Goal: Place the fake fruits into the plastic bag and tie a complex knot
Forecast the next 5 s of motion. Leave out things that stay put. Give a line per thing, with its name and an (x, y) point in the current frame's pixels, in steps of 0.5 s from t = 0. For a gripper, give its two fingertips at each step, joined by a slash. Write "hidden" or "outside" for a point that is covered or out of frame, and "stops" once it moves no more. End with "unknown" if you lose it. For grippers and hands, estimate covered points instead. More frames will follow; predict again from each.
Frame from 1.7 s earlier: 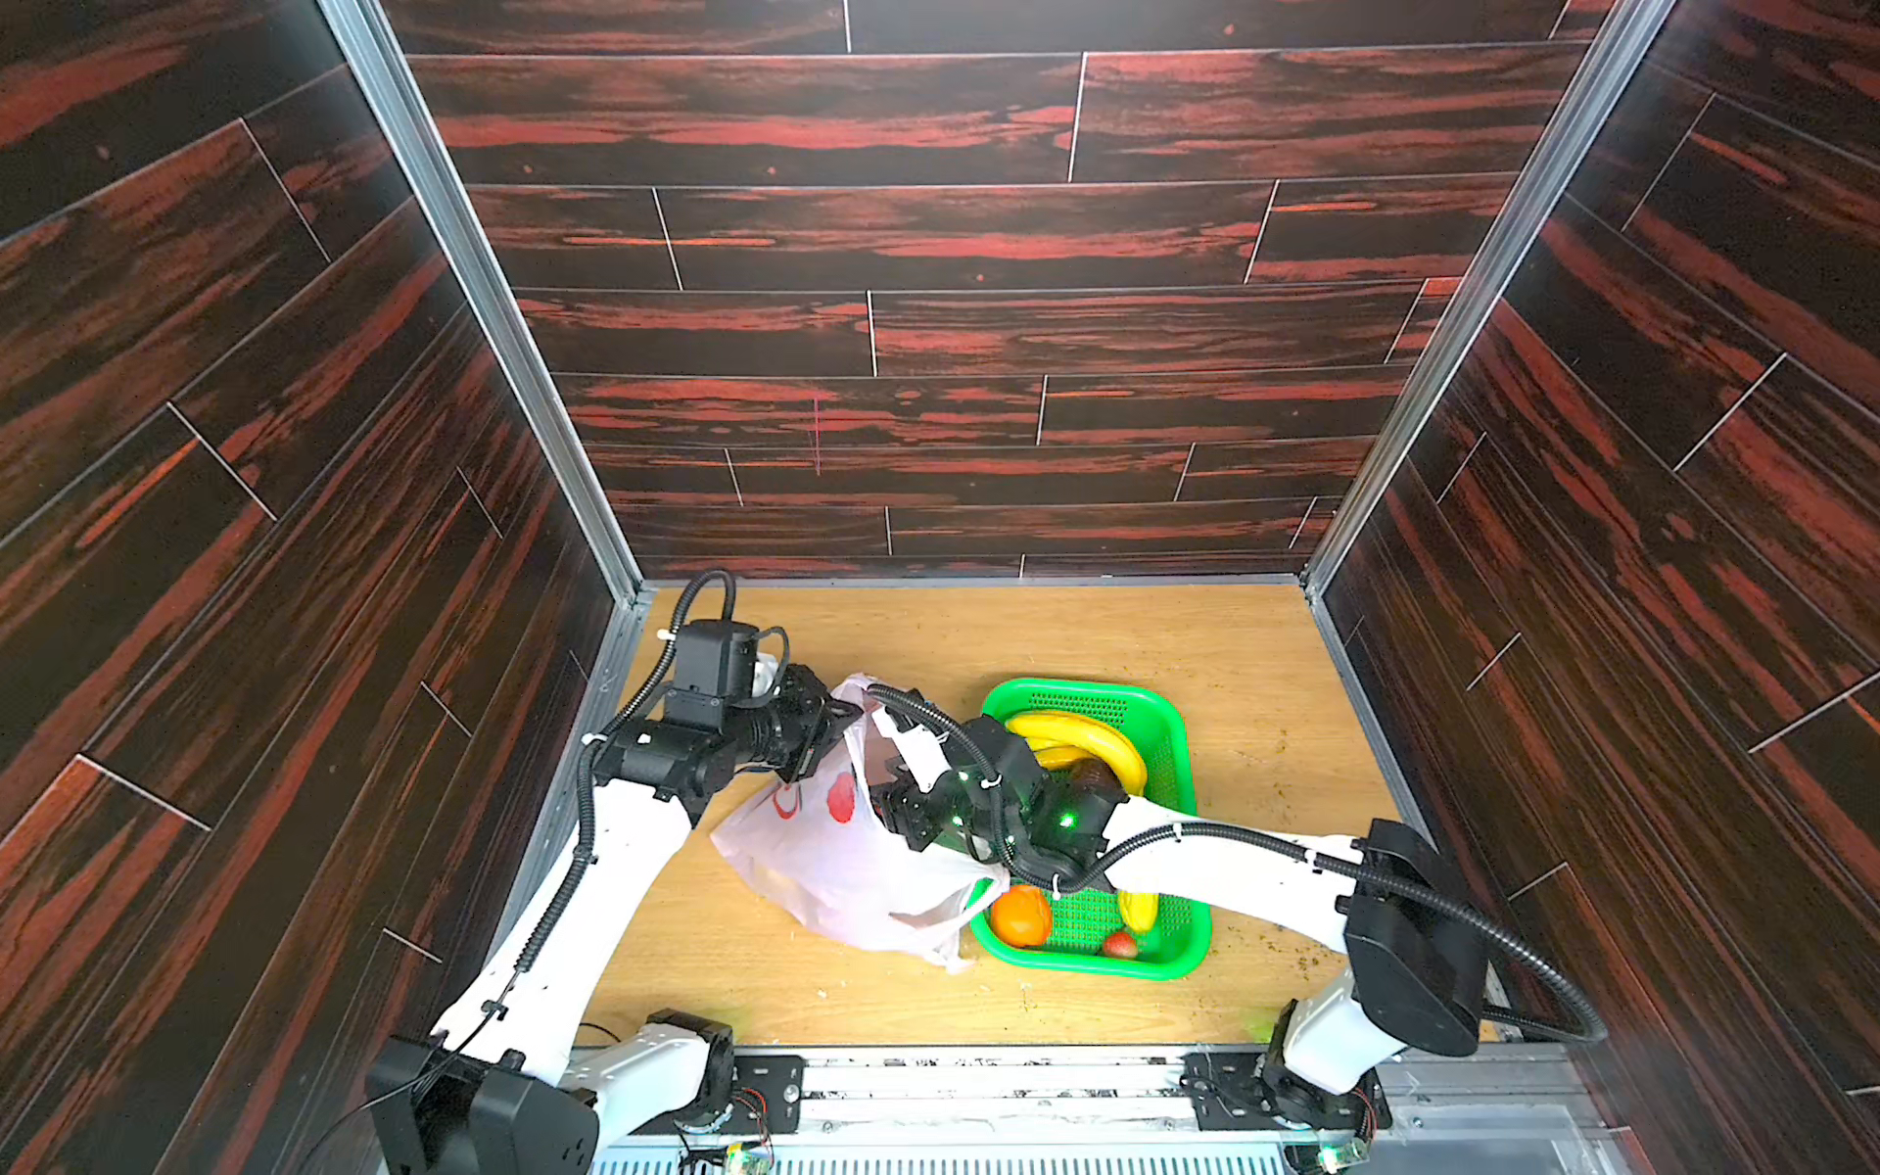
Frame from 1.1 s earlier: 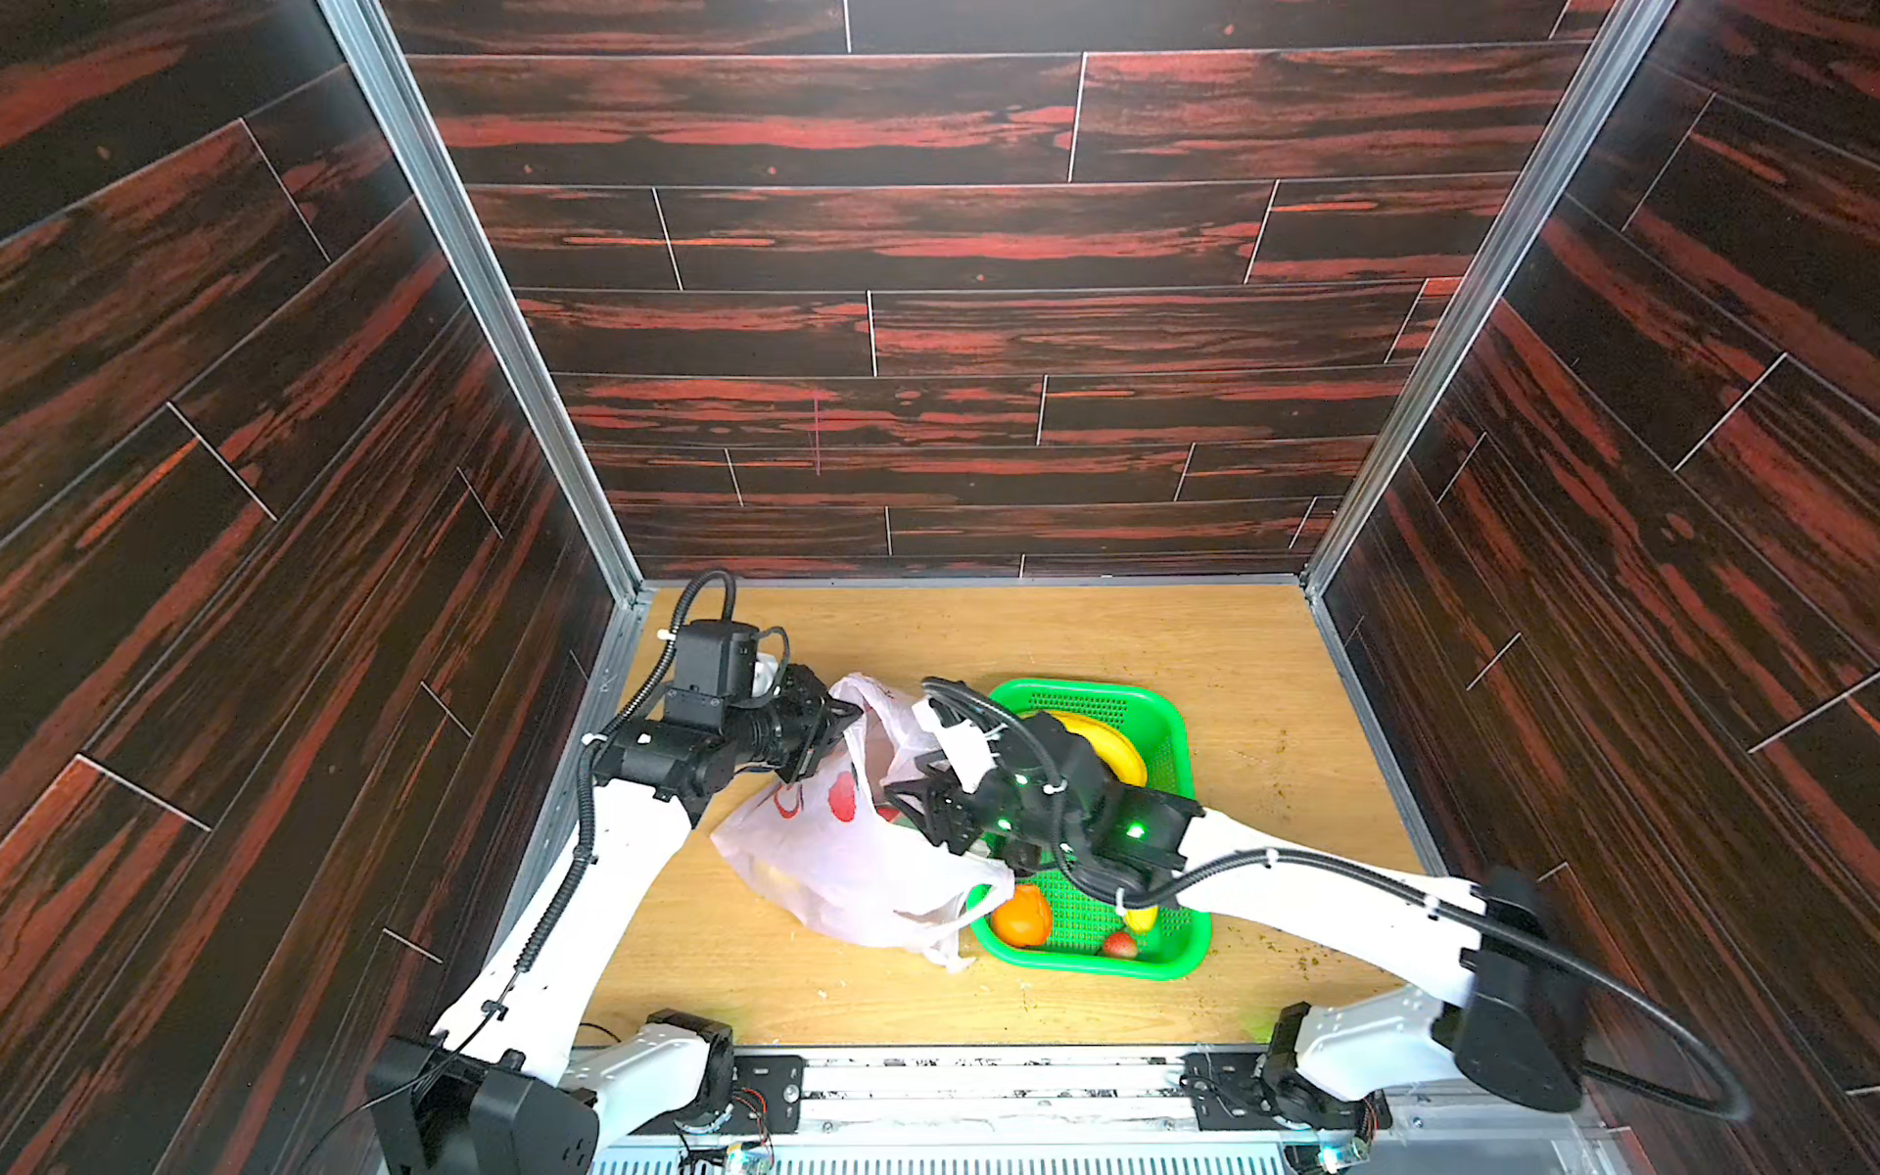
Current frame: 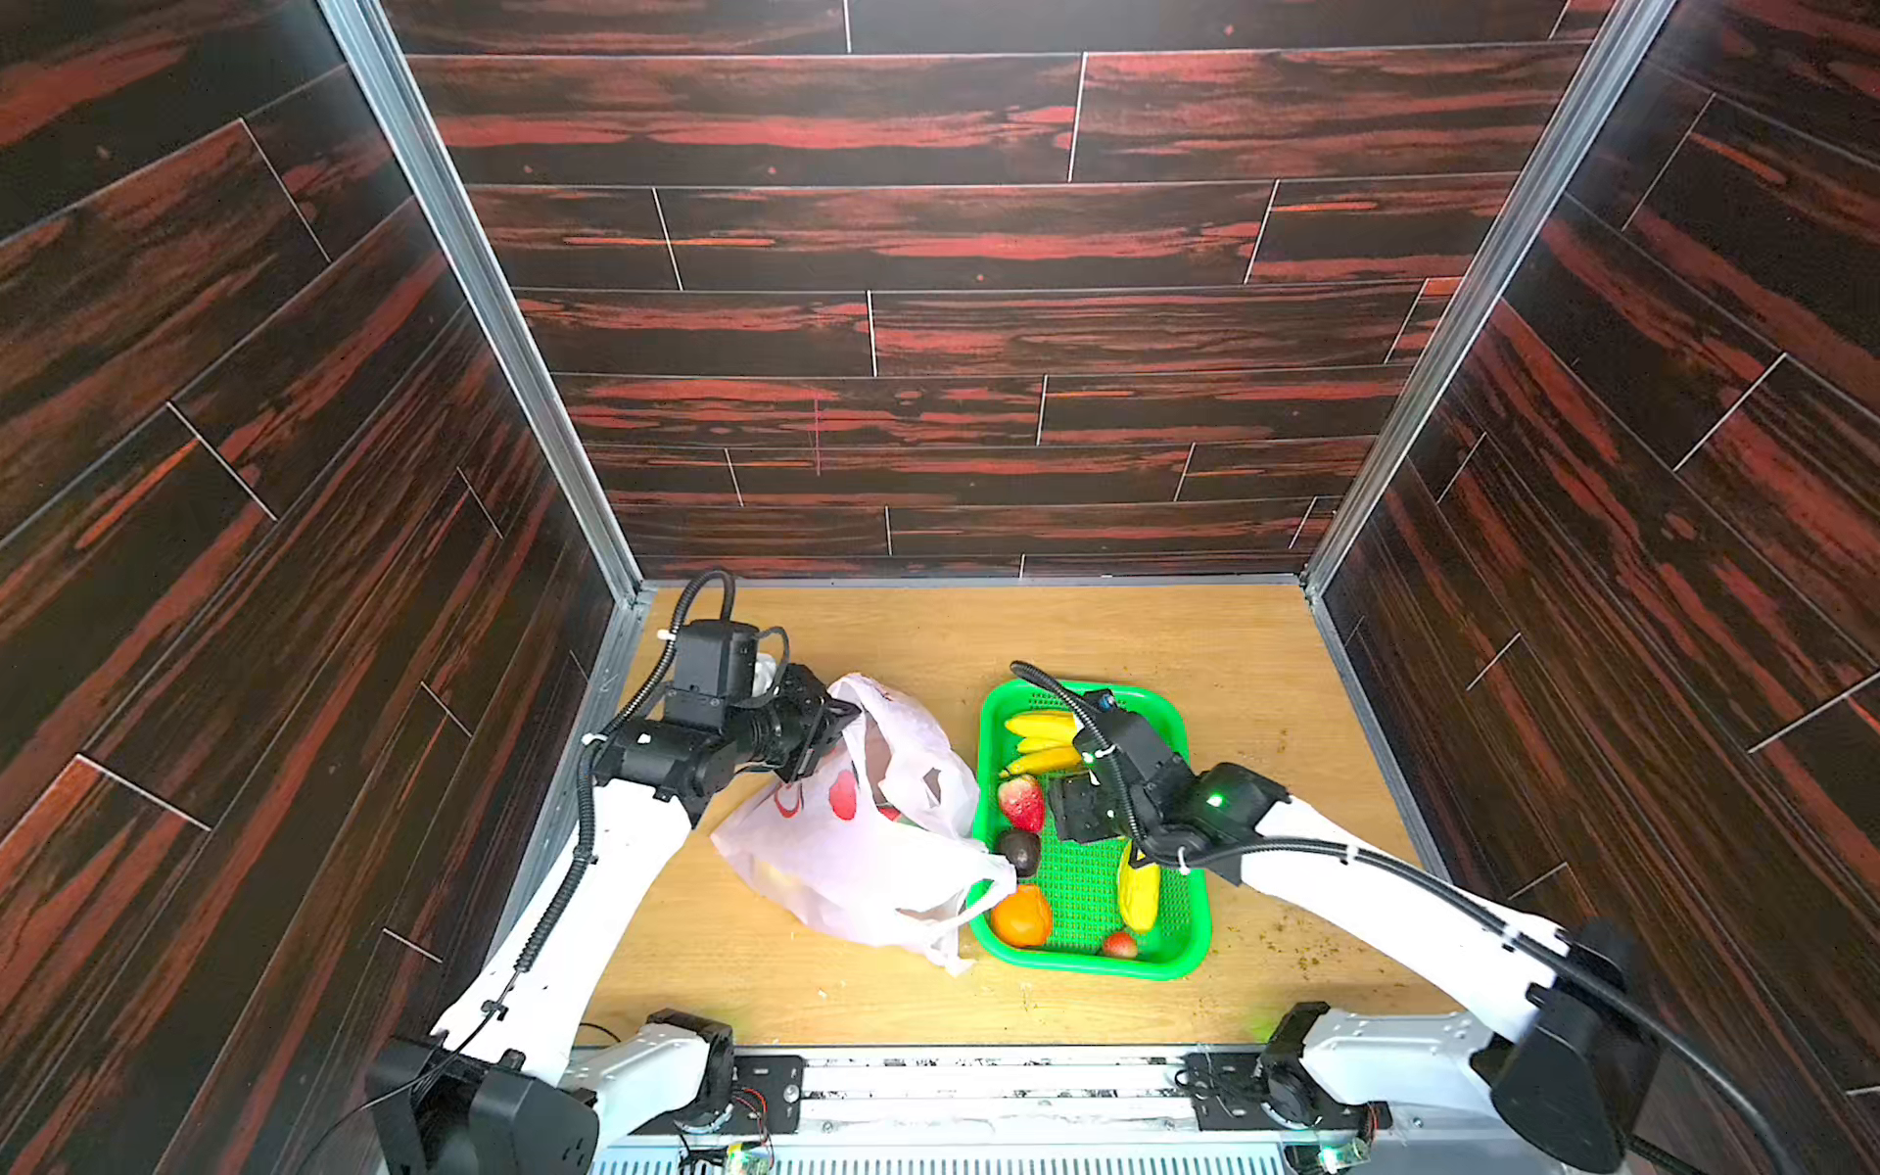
dark purple grape bunch: (1081, 793) (1081, 793) (1081, 793) (1081, 793) (1081, 793) (1081, 794) (1069, 803) (1002, 830) (914, 817) (891, 793) (883, 778)
robot's right gripper: (1050, 798)/(1107, 788) (1043, 802)/(1112, 797) (1049, 798)/(1117, 795) (1049, 792)/(1112, 790) (1052, 786)/(1101, 785) (1056, 787)/(1105, 785) (1051, 792)/(1098, 782) (976, 866)/(1014, 833) (878, 844)/(912, 808) (842, 798)/(879, 768) (832, 769)/(875, 743)

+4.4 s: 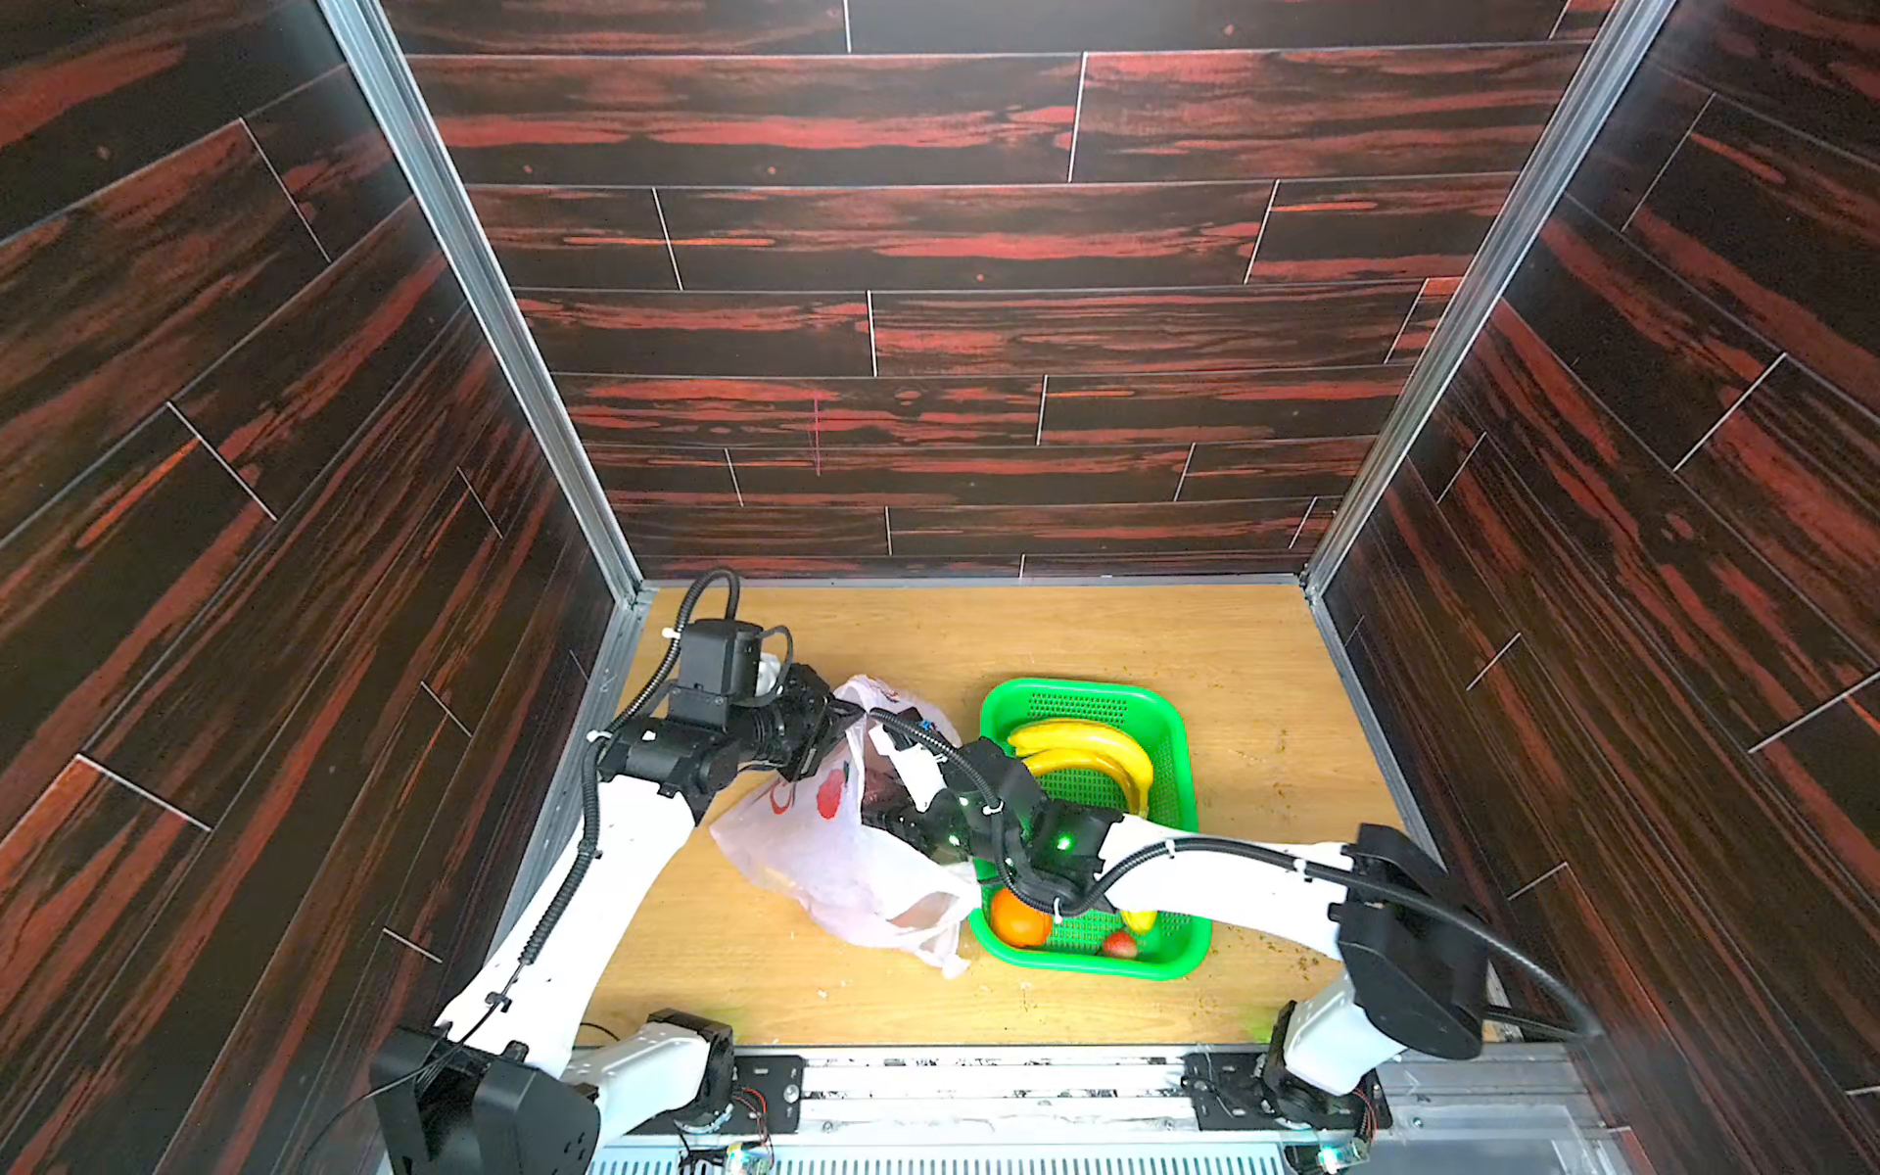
green plastic basket: (1090, 828) (1090, 828) (1090, 828) (1090, 828) (1090, 828) (1090, 828) (1090, 828) (1097, 820) (1135, 781) (1163, 752) (1163, 752)
yellow banana bunch: (1081, 752) (1081, 752) (1081, 752) (1081, 752) (1081, 752) (1081, 752) (1081, 752) (1088, 747) (1121, 720) (1143, 696) (1143, 696)
round orange: (1019, 916) (1019, 916) (1019, 916) (1019, 916) (1019, 916) (1019, 916) (1019, 916) hidden hidden (1113, 837) (1113, 837)
pinkish-red round fruit: hidden hidden hidden hidden hidden hidden (1019, 799) (1026, 793) (1061, 764) (1090, 740) (1090, 740)
oblong yellow fruit: (1137, 887) (1137, 887) (1137, 887) (1137, 887) (1137, 887) (1137, 887) (1137, 887) (1144, 878) (1179, 832) (1207, 799) (1207, 799)
robot's right gripper: (843, 813)/(880, 781) (835, 769)/(875, 745) (830, 769)/(876, 741) (845, 773)/(890, 744) (901, 771)/(950, 740) (1007, 821)/(1066, 787) (990, 956)/(1039, 907) (981, 946)/(1035, 898) (1045, 896)/(1107, 867) (1059, 860)/(1121, 832) (1039, 891)/(1064, 837)

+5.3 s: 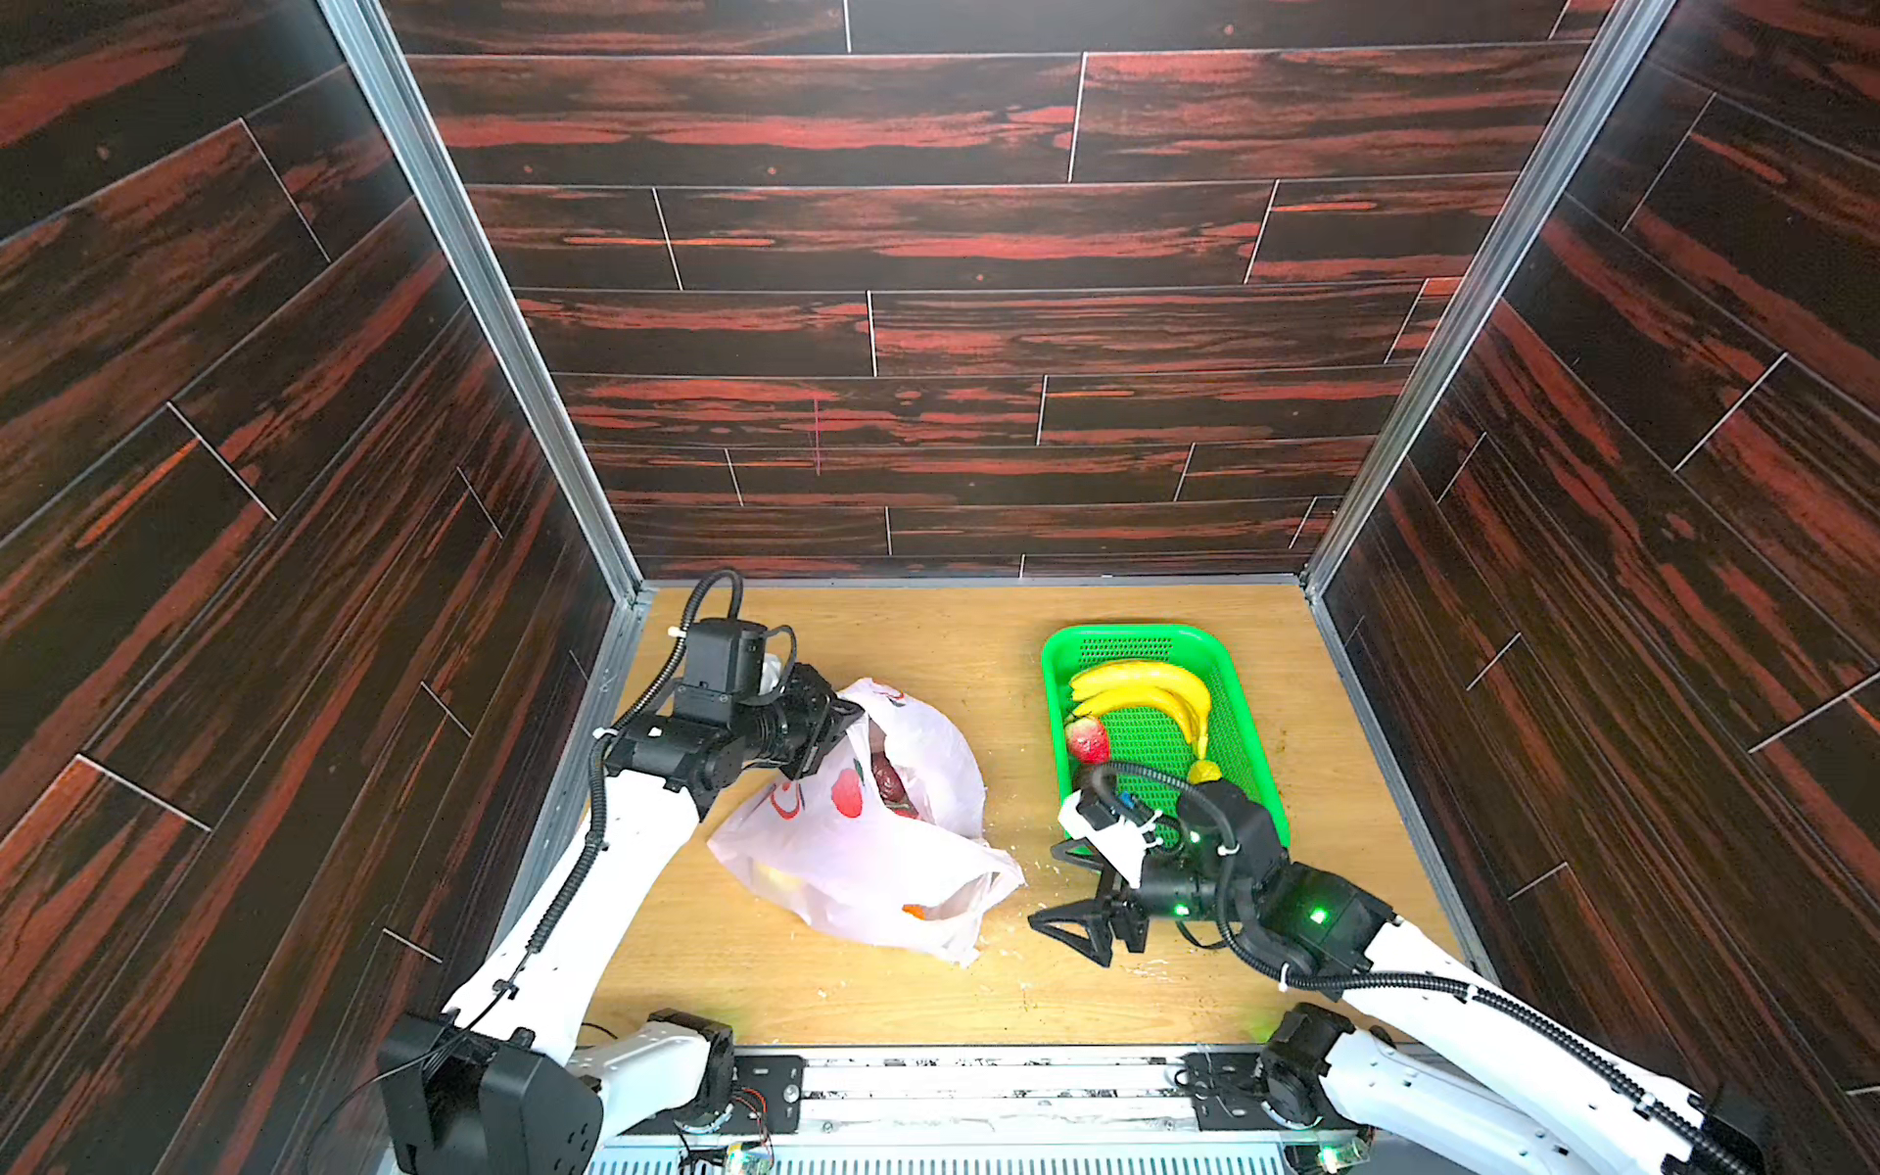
translucent pink-white plastic bag: (864, 831) (864, 831) (864, 831) (866, 829) (864, 831) (864, 831) (864, 830) (865, 822) (869, 805) (873, 802) (881, 793)
dark purple grape bunch: (890, 784) (890, 784) (890, 784) (890, 784) (890, 784) (890, 784) (890, 784) (885, 779) (873, 767) stops
robot's left gripper: (860, 712)/(861, 711) (860, 712)/(861, 711) (860, 712)/(861, 711) (860, 712)/(861, 711) (861, 714)/(861, 713) (861, 714)/(861, 713) (860, 716)/(861, 714) (858, 704)/(860, 701) (799, 680)/(829, 656) (763, 693)/(809, 686) (868, 754)/(912, 780)
robot's right gripper: (1029, 921)/(1050, 857) (1028, 913)/(1045, 823) (999, 906)/(1004, 833) (988, 868)/(989, 849) (1001, 884)/(1005, 827) (1016, 906)/(1019, 837) (990, 885)/(990, 853) (976, 839)/(977, 837) (949, 776)/(950, 774) (957, 747)/(958, 746) (950, 727)/(951, 726)

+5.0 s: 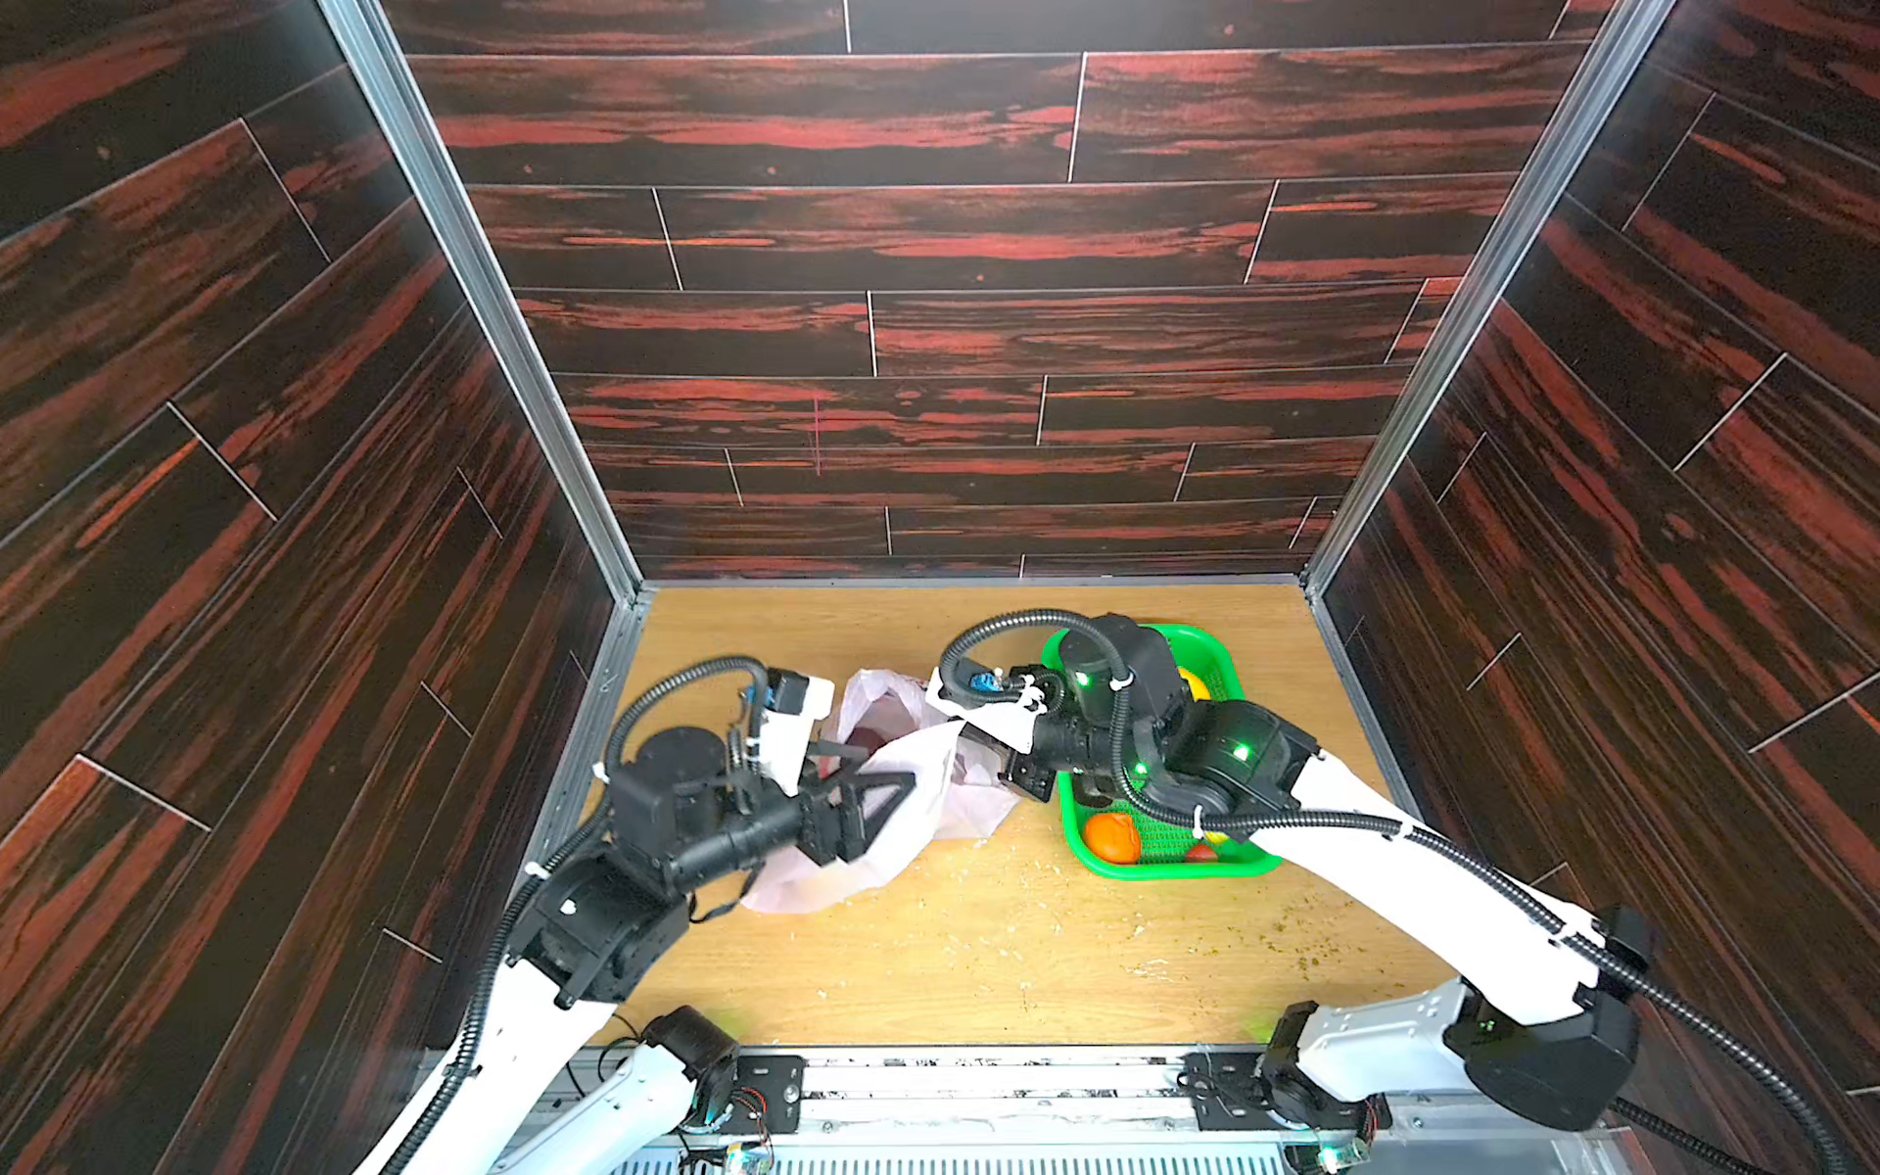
translucent pink-white plastic bag: (881, 793) (889, 788) (896, 784) (893, 788) (890, 790) (892, 790) (907, 769) (920, 774) (931, 786) (940, 799) (940, 802)
robot's left gripper: (868, 754)/(912, 779) (918, 752)/(968, 791) (943, 756)/(965, 770) (929, 756)/(930, 756) (885, 757)/(886, 757) (885, 759)/(886, 760) (838, 719)/(839, 720) (872, 711)/(873, 711) (887, 670)/(888, 671) (893, 719)/(894, 720) (882, 722)/(883, 722)
robot's right gripper: (950, 727)/(951, 726) (947, 724)/(948, 722) (946, 729)/(947, 727) (971, 732)/(988, 695) (985, 772)/(1018, 727) (953, 777)/(979, 752) (1009, 685)/(1010, 684) (1074, 712)/(1075, 712) (1091, 674)/(1092, 673) (1092, 638)/(1115, 628) (953, 753)/(972, 742)

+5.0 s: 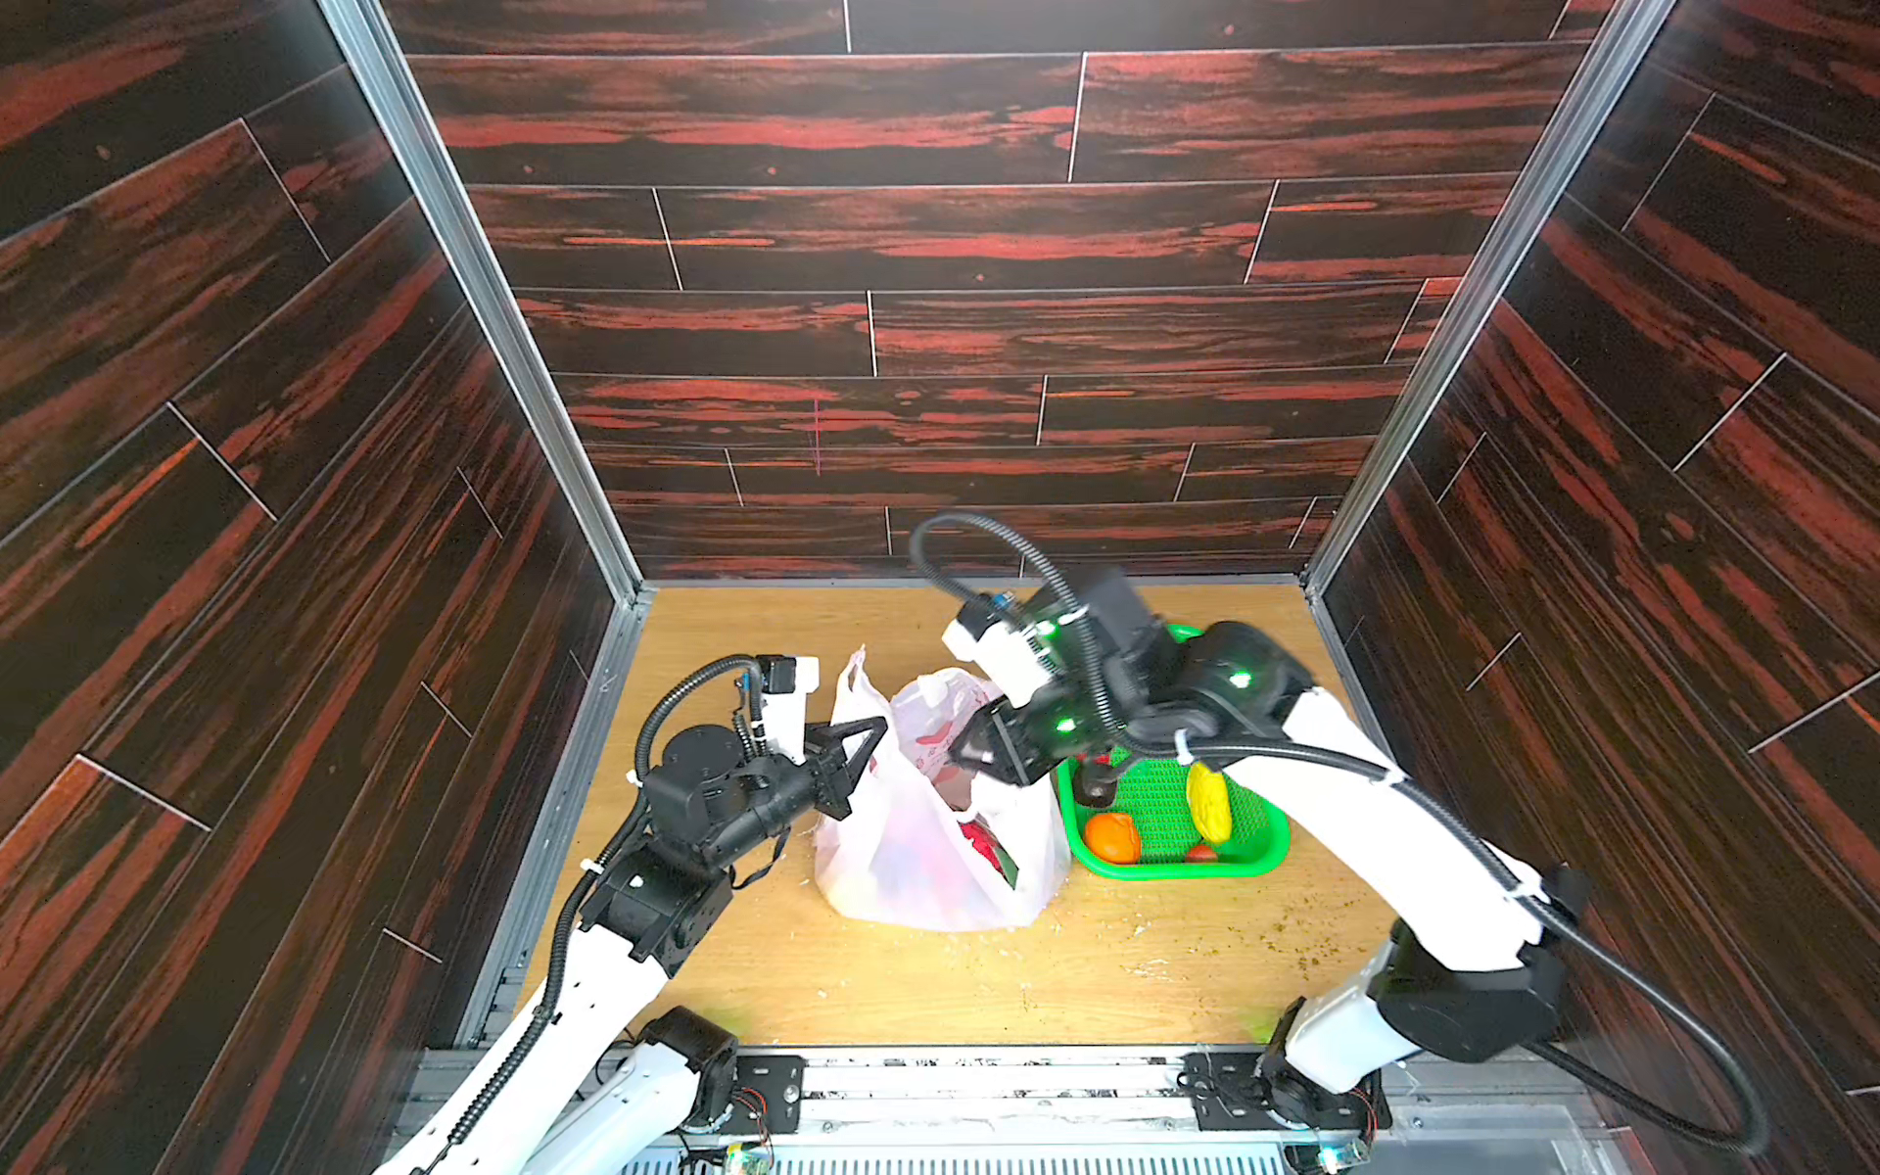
robot's right gripper: (953, 753)/(972, 741) (970, 791)/(1003, 776) (999, 834)/(1042, 807) (1029, 846)/(1048, 832) (1013, 778)/(1014, 777) (962, 716)/(962, 716) (965, 714)/(973, 703) (1018, 718)/(1040, 685) (985, 798)/(1001, 711) (926, 819)/(934, 734) (954, 741)/(955, 739)

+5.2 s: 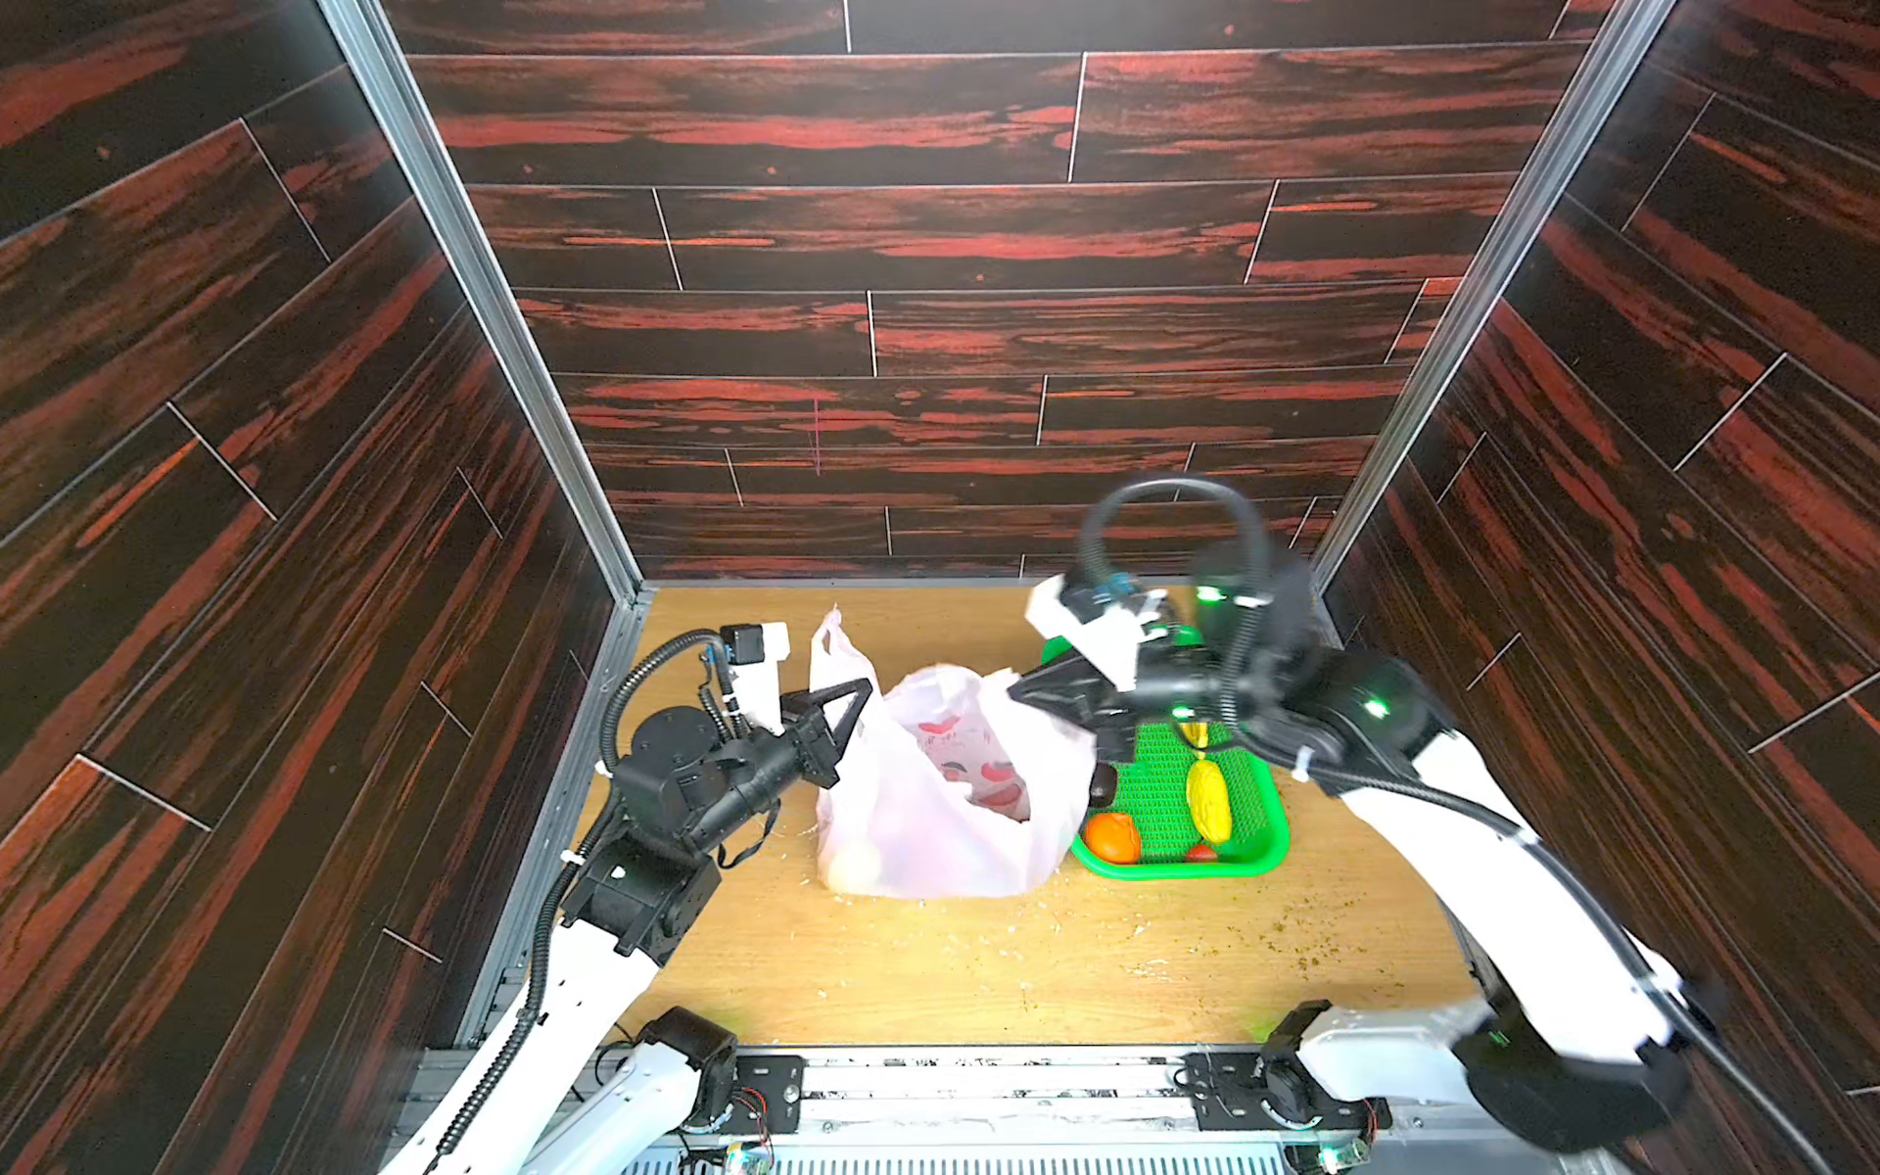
robot's left gripper: (867, 684)/(867, 684) (864, 673)/(865, 673) (905, 687)/(906, 687) (917, 701)/(917, 702) (919, 707)/(919, 708) (914, 700)/(920, 711) (858, 658)/(894, 688) (881, 642)/(904, 659) (932, 666)/(939, 672) (940, 696)/(940, 697) (948, 719)/(948, 719)
robot's right gripper: (1006, 693)/(1007, 691) (1096, 624)/(1097, 622) (1084, 645)/(1094, 609) (984, 680)/(979, 603) (910, 686)/(897, 613) (886, 656)/(886, 654) (893, 638)/(893, 636) (895, 619)/(895, 618) (898, 606)/(898, 604) (920, 606)/(924, 589) (945, 676)/(942, 602)

